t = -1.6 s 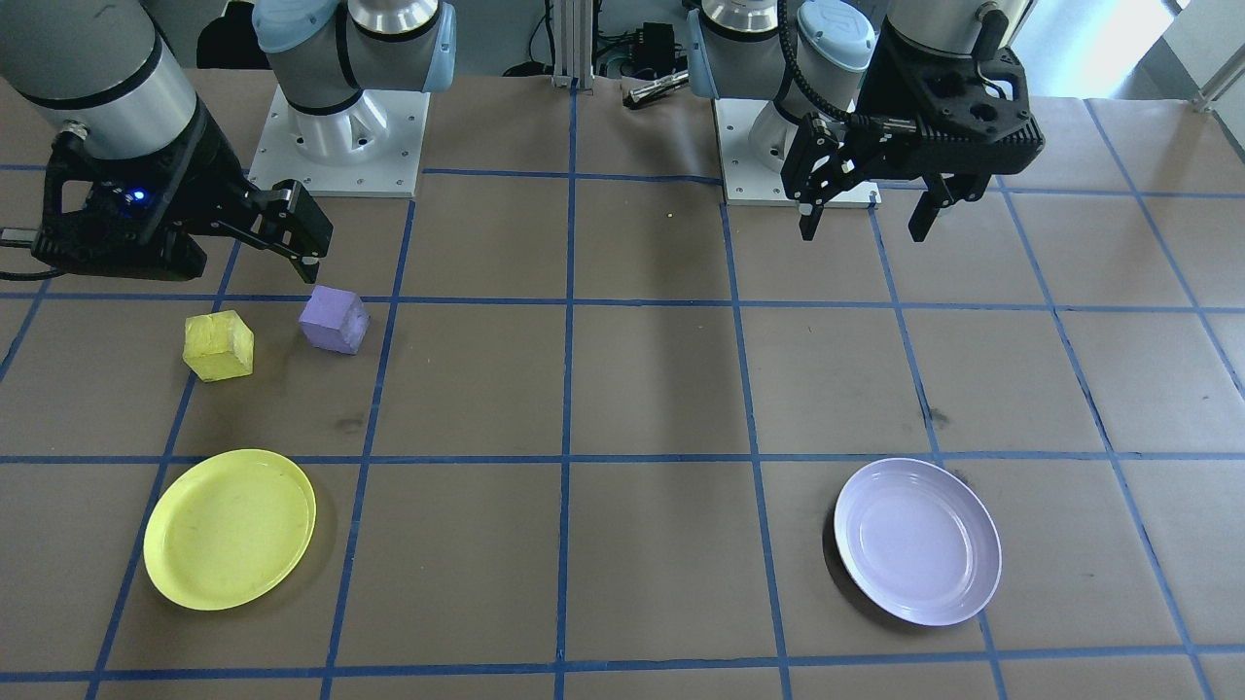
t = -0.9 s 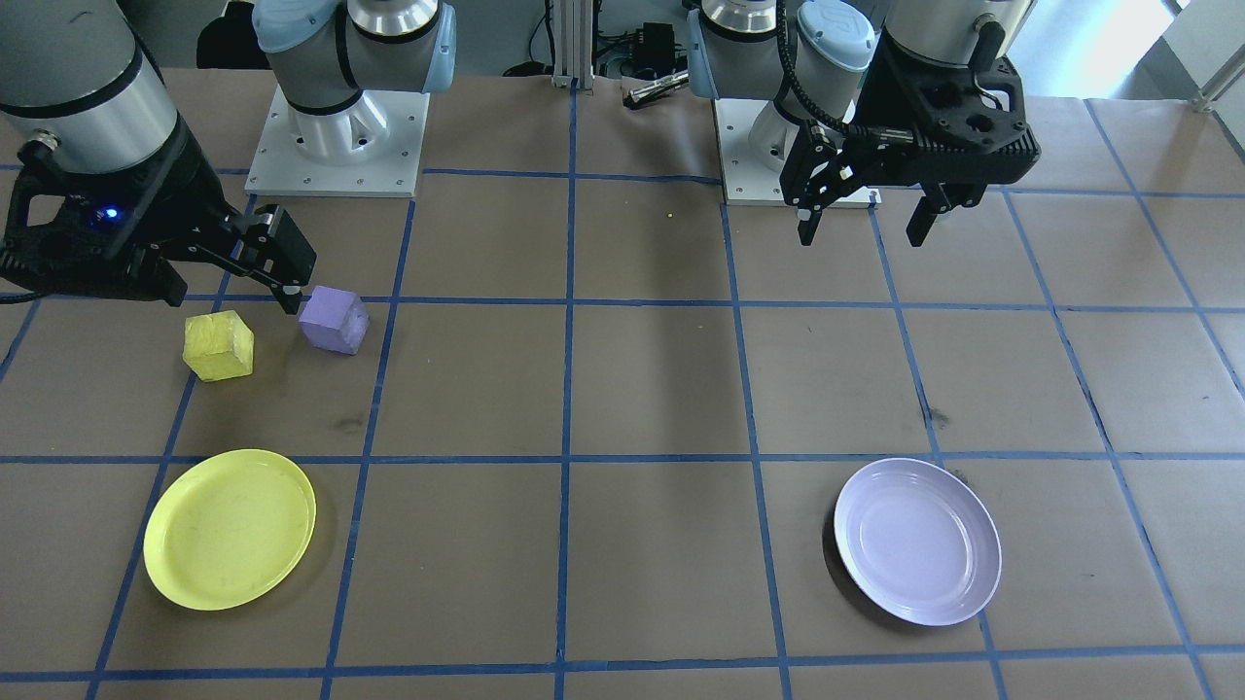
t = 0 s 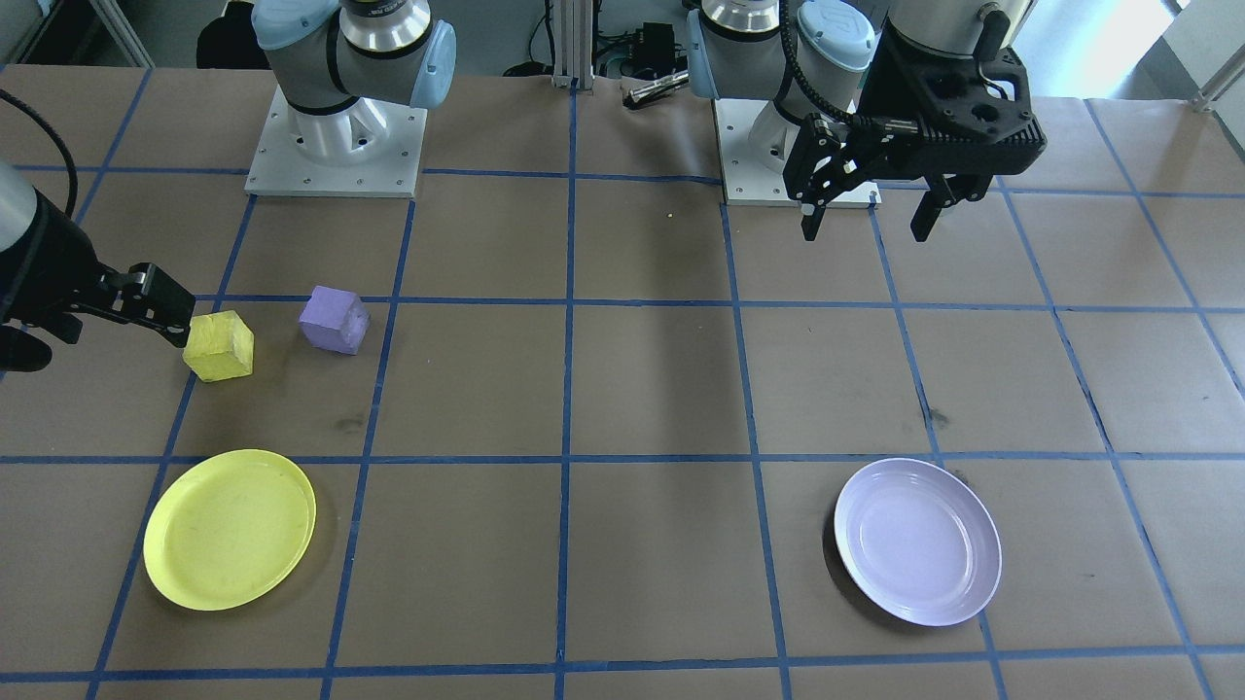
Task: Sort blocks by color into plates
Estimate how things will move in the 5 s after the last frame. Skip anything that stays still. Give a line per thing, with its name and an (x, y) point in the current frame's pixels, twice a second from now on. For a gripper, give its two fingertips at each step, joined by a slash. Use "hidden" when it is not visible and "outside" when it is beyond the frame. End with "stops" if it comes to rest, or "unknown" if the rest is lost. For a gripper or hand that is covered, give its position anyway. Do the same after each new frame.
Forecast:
yellow block: (218, 344) (218, 344) (216, 346) (209, 352) (203, 358) (199, 379) (202, 426) (204, 473) (212, 497) stops
robot's left gripper: (915, 232)/(813, 232) (915, 232)/(813, 232) (915, 218)/(812, 218) (903, 222)/(804, 221) (901, 219)/(803, 219) (904, 215)/(805, 215) (906, 210)/(807, 210) (907, 209)/(808, 209) (907, 209)/(808, 209) (907, 196)/(808, 197) (904, 175)/(806, 176)
robot's right gripper: (185, 338)/(85, 334) (240, 335)/(159, 344) (250, 332)/(175, 346) (242, 347)/(212, 353) (220, 354)/(197, 358) (175, 395)/(147, 398) (212, 463)/(176, 463) (249, 470)/(175, 472) (261, 448)/(180, 445) (314, 361)/(245, 342) (349, 318)/(294, 301)

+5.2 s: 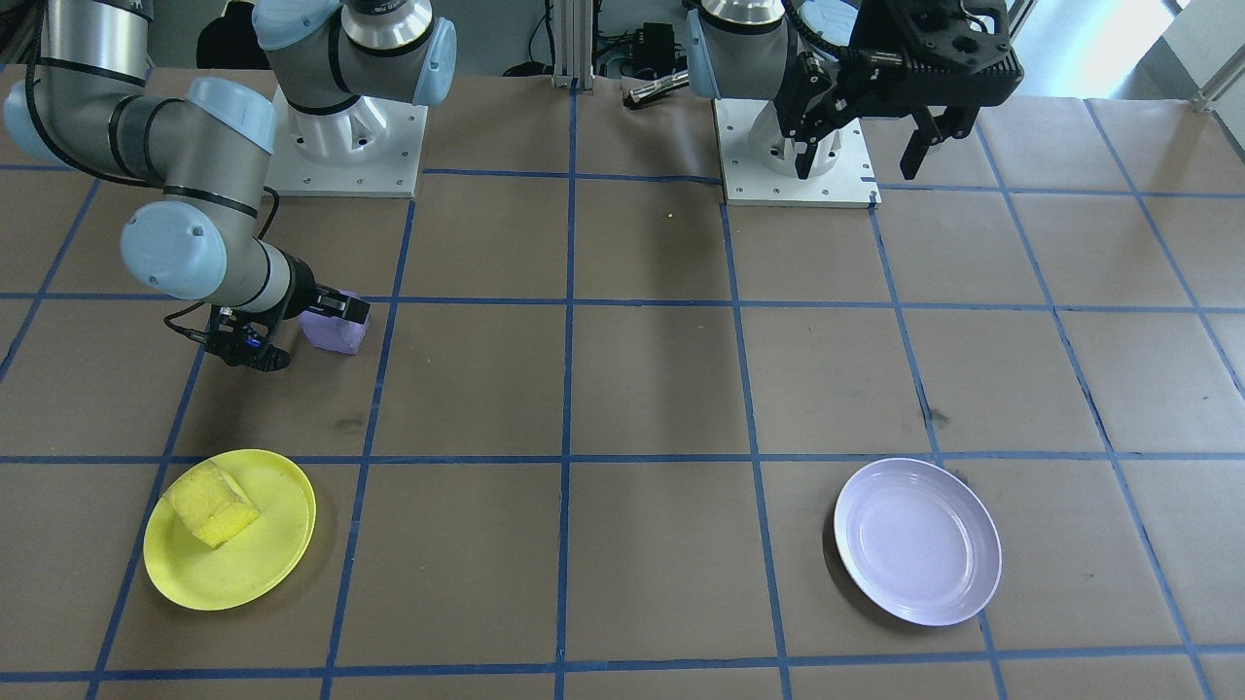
purple block: (333, 319) (335, 320) (379, 323) (459, 327) (536, 332) (589, 352) (641, 372) (659, 379) stops
robot's left gripper: (904, 172)/(806, 173) (903, 171)/(805, 171) (909, 170)/(811, 172) (925, 174)/(825, 179) (926, 180)/(826, 185) (927, 181)/(826, 185) (924, 184)/(824, 188) (898, 197)/(801, 200) (804, 248)/(711, 235) (735, 310)/(656, 290) (710, 333)/(639, 313)
robot's right gripper: (356, 313)/(303, 296) (345, 315)/(328, 309) (348, 324)/(336, 319) (423, 327)/(402, 325) (551, 320)/(526, 321) (676, 333)/(607, 335) (673, 332)/(601, 334) (530, 307)/(445, 309) (363, 264)/(265, 259) (350, 246)/(252, 239) (355, 246)/(258, 239)

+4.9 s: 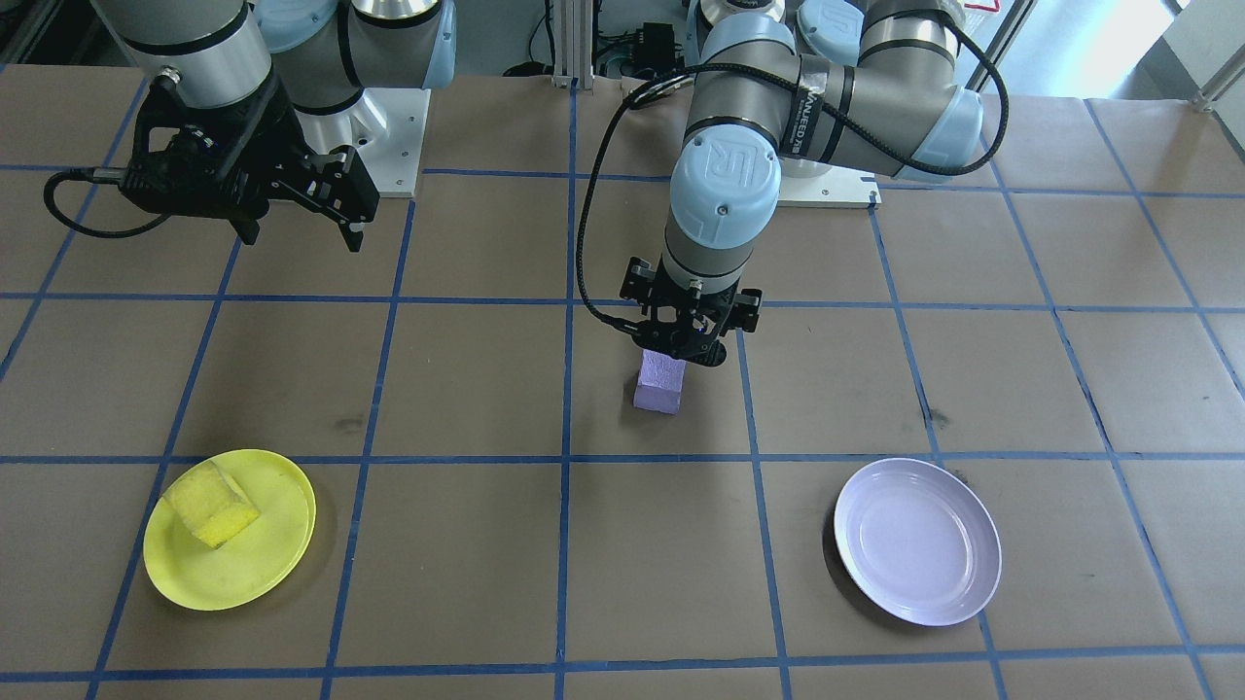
robot's left gripper: (721, 328)/(649, 309) (691, 352)/(623, 332) (686, 378)/(620, 360) (698, 386)/(632, 370) (690, 392)/(631, 381) (651, 413)/(650, 412) (684, 420)/(616, 406) (687, 409)/(620, 395) (686, 400)/(621, 387) (674, 386)/(639, 379) (656, 376)/(656, 376)

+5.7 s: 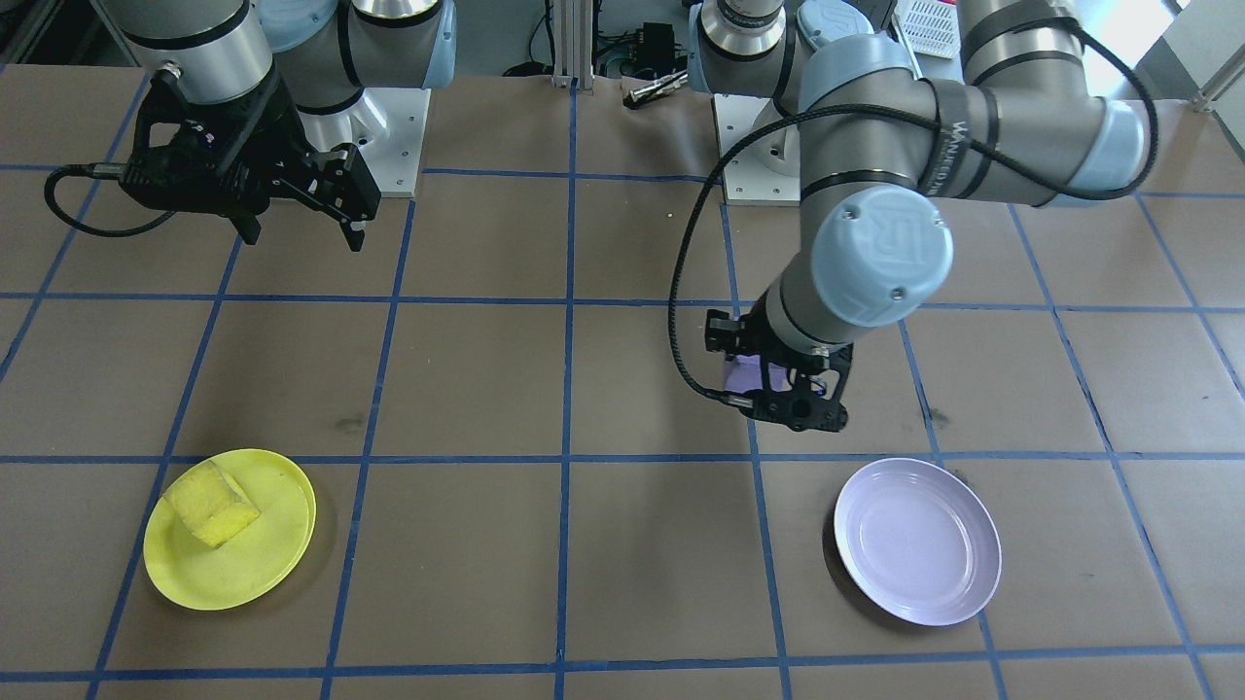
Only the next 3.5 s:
purple block: (757, 369) (860, 436) (958, 501) (939, 532) (922, 560) stops
robot's left gripper: (750, 356)/(750, 356) (907, 449)/(907, 449) (964, 523)/(960, 522) (981, 562)/(902, 542) (976, 546)/(897, 525) (985, 491)/(888, 469) (920, 326)/(813, 314) (932, 214)/(822, 206)

